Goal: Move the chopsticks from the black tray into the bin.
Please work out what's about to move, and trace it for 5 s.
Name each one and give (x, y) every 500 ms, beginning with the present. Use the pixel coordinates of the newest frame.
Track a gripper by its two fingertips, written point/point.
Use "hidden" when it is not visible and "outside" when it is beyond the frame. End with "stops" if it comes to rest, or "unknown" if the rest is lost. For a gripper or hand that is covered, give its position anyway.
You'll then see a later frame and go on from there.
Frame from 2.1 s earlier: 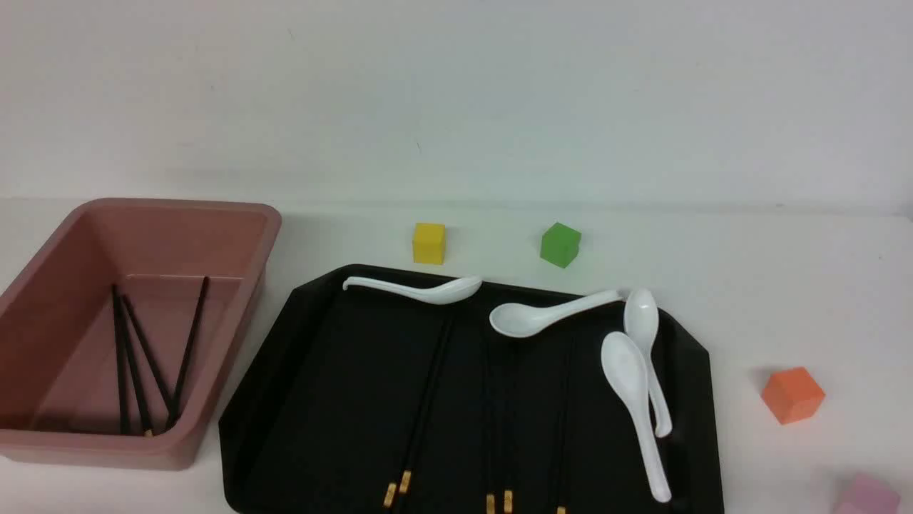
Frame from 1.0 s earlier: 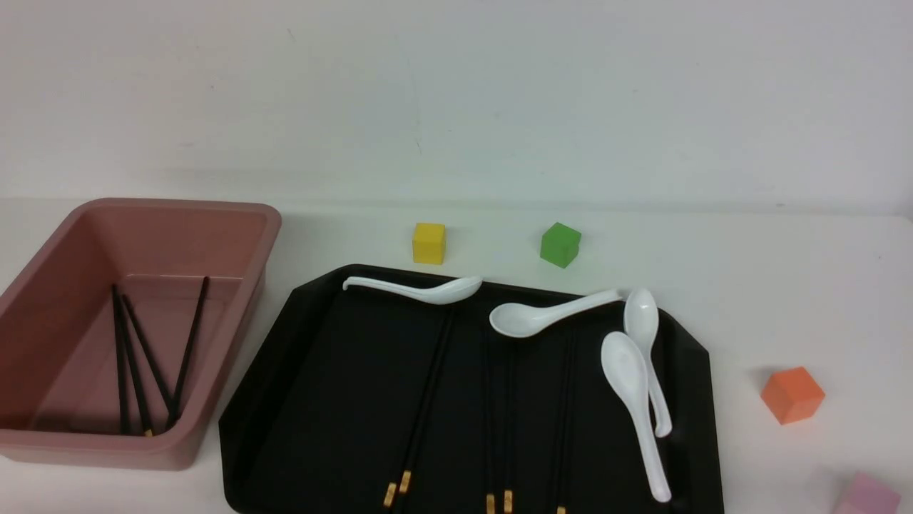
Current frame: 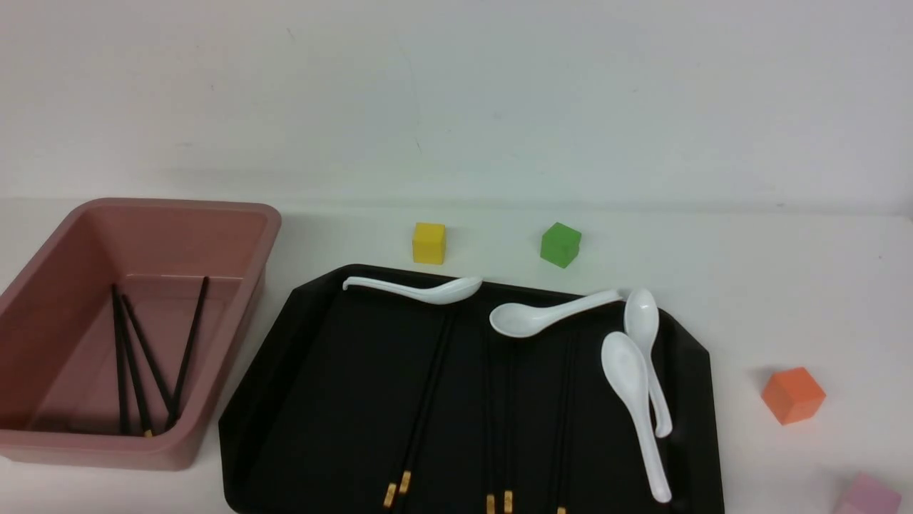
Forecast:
pair of black chopsticks with gold ends: (424, 404) (424, 404) (424, 404) (424, 404) (424, 404) (424, 404) (424, 404) (419, 401) (421, 402) (432, 358) (376, 291)
robot's left gripper: outside outside/(79, 499) outside (206, 487)/(206, 487) (362, 465)/(371, 464) (394, 456)/(440, 457) (381, 446)/(417, 451) (392, 451)/(420, 455) (395, 456)/(423, 459) (424, 449)/(439, 449) (361, 304)/(380, 301)

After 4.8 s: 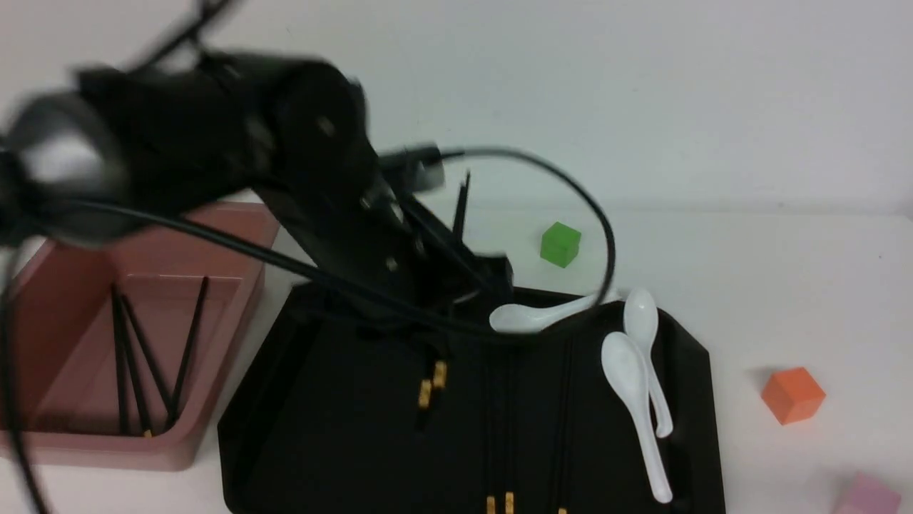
pair of black chopsticks with gold ends: (447, 290) (270, 293) (94, 297) (128, 360) stops
robot's left gripper: (431, 349)/(449, 347) (170, 288)/(188, 281) (96, 331)/(113, 321) (99, 336)/(131, 318) (93, 383)/(93, 383) (58, 432)/(58, 432) (62, 454)/(62, 454) (36, 463)/(36, 463) outside outside outside

